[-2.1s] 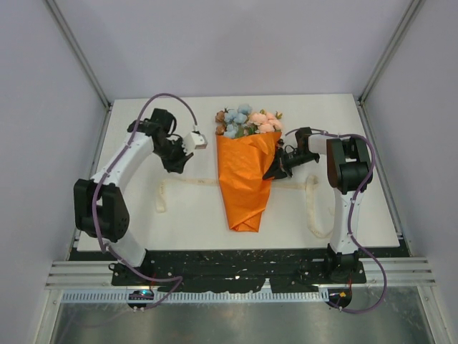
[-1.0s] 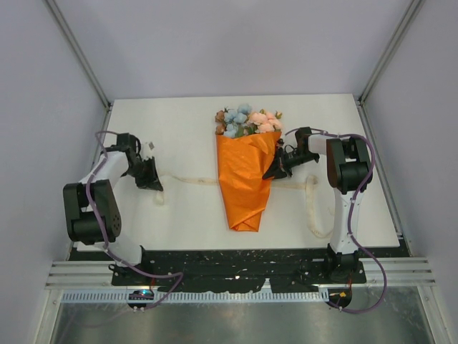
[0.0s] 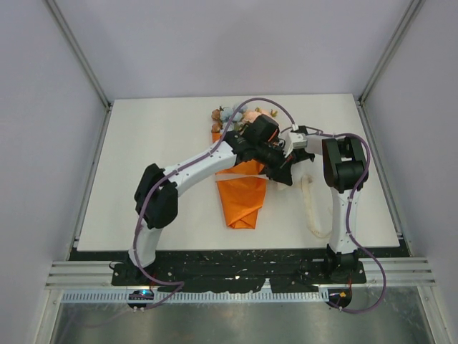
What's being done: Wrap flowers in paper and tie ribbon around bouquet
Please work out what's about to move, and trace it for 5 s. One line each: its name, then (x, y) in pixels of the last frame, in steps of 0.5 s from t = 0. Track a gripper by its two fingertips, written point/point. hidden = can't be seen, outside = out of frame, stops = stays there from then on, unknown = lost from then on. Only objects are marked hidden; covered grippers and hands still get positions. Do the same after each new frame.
cream ribbon: (282, 188) (279, 188) (275, 187) (272, 186) (277, 193) (278, 195) (278, 195) (278, 195) (278, 195) (278, 194) (280, 182)
robot's left gripper: (292, 183)/(292, 183) (305, 163)/(305, 163) (266, 147)/(266, 147) (259, 134)/(259, 134) (283, 176)/(287, 190) (242, 178)/(244, 183) (237, 184)/(239, 184) stops
robot's right gripper: (258, 178)/(259, 178) (255, 178)/(255, 178) (252, 183)/(252, 183) (251, 183)/(251, 183) (250, 182)/(250, 182) (250, 182)/(250, 182) (251, 181)/(254, 185) (305, 180)/(318, 176) (329, 233)/(337, 216) (340, 217)/(343, 214) (377, 99)/(377, 99)

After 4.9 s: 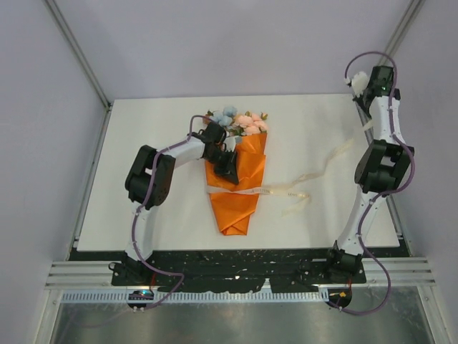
cream ribbon: (281, 183) (274, 180) (267, 184) (260, 187) (259, 188) (259, 187) (253, 182) (253, 183) (253, 184) (252, 185) (251, 187)
robot's left gripper: (238, 183)/(238, 183) (239, 177)/(240, 177) (229, 161)/(234, 161) (220, 179)/(225, 185) (228, 189)/(231, 193) (228, 181)/(228, 181) (228, 159)/(228, 159) (229, 160)/(229, 160) (205, 157)/(212, 154) (175, 135)/(189, 136) (171, 125)/(187, 132)
robot's right gripper: (373, 114)/(373, 114) (320, 92)/(320, 92) (256, 161)/(256, 161) (248, 181)/(248, 181) (248, 189)/(248, 189) (245, 186)/(245, 185) (231, 186)/(231, 183) (235, 174)/(240, 160) (231, 174)/(236, 163) (231, 169)/(231, 169) (231, 189)/(231, 189)

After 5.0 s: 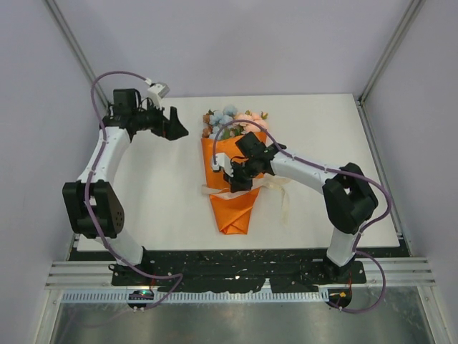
robot's left gripper: (174, 125)/(189, 133) (216, 173)/(223, 178) (226, 186)/(229, 188) (225, 194)/(229, 197) (224, 198)/(228, 202) (226, 187)/(226, 187) (212, 168)/(212, 168) (217, 169)/(217, 169) (213, 166)/(218, 167) (220, 167)/(220, 167) (219, 168)/(219, 168)
robot's right gripper: (232, 191)/(232, 191) (231, 192)/(231, 192) (231, 192)/(231, 192) (230, 196)/(230, 196) (230, 196)/(230, 196) (231, 198)/(231, 197) (231, 186)/(233, 177) (221, 177)/(226, 163) (220, 170)/(220, 170) (219, 171)/(219, 170) (260, 172)/(270, 159)

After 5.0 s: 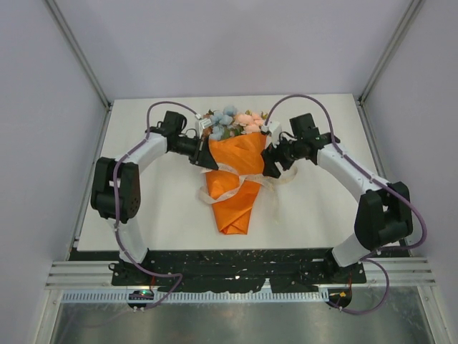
cream ribbon: (248, 183) (248, 183) (247, 183) (241, 179) (235, 176) (232, 180) (231, 179) (230, 179) (232, 182) (241, 185) (241, 185)
robot's left gripper: (219, 168)/(219, 168) (219, 166)/(219, 167) (216, 167)/(216, 167) (192, 153)/(192, 153) (159, 154)/(159, 154) (130, 151)/(131, 151) (108, 151)/(108, 151) (95, 160)/(96, 160) (91, 162)/(91, 162) (133, 162)/(141, 166) (145, 137)/(162, 157)
robot's right gripper: (263, 175)/(272, 162) (270, 195)/(281, 187) (270, 190)/(270, 189) (286, 175)/(286, 175) (306, 183)/(306, 183) (321, 195)/(322, 194) (336, 201)/(336, 201) (351, 204)/(351, 204) (369, 210)/(370, 210) (345, 200)/(359, 190) (308, 177)/(317, 154)

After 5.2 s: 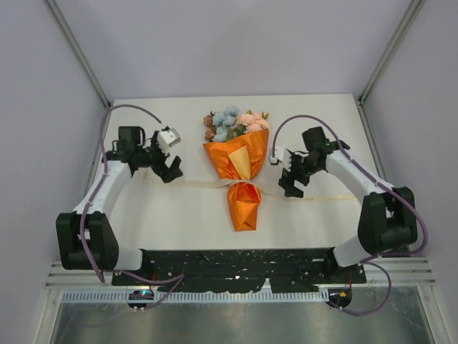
cream ribbon: (241, 185) (243, 185) (245, 185) (247, 185) stops
robot's left gripper: (171, 156)/(184, 173) (196, 174)/(206, 192) (210, 175)/(214, 197) (220, 172)/(217, 192) (211, 180)/(212, 180) (216, 181)/(226, 185) (227, 181)/(236, 186) (216, 180)/(216, 180) (201, 179)/(201, 179) (206, 175)/(206, 175) (217, 172)/(218, 173)
robot's right gripper: (286, 195)/(289, 174) (270, 198)/(272, 185) (272, 199)/(272, 199) (270, 199)/(271, 199) (274, 197)/(274, 197) (275, 198)/(275, 197) (276, 197)/(277, 197) (276, 197)/(276, 197) (285, 190)/(285, 190) (281, 188)/(283, 188) (259, 176)/(269, 165)

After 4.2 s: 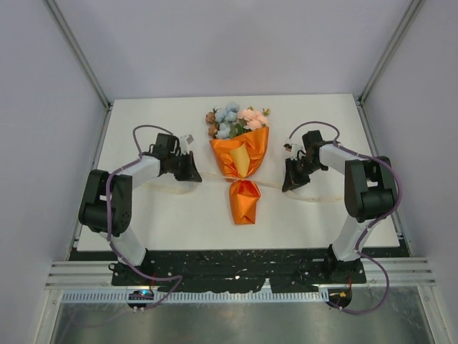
robot's left gripper: (200, 179)/(200, 179) (212, 174)/(213, 175) (219, 170)/(220, 172) (220, 169)/(222, 172) (214, 166)/(219, 173) (211, 170)/(220, 177) (222, 172)/(225, 176) (222, 168)/(222, 168) stops
robot's right gripper: (285, 190)/(285, 190) (273, 183)/(286, 176) (232, 171)/(238, 160) (220, 173)/(225, 162) (222, 170)/(222, 170) (228, 168)/(228, 168) (229, 170)/(229, 170) (231, 173)/(232, 168) (224, 167)/(227, 157) (222, 162)/(223, 158) (223, 169)/(224, 160)

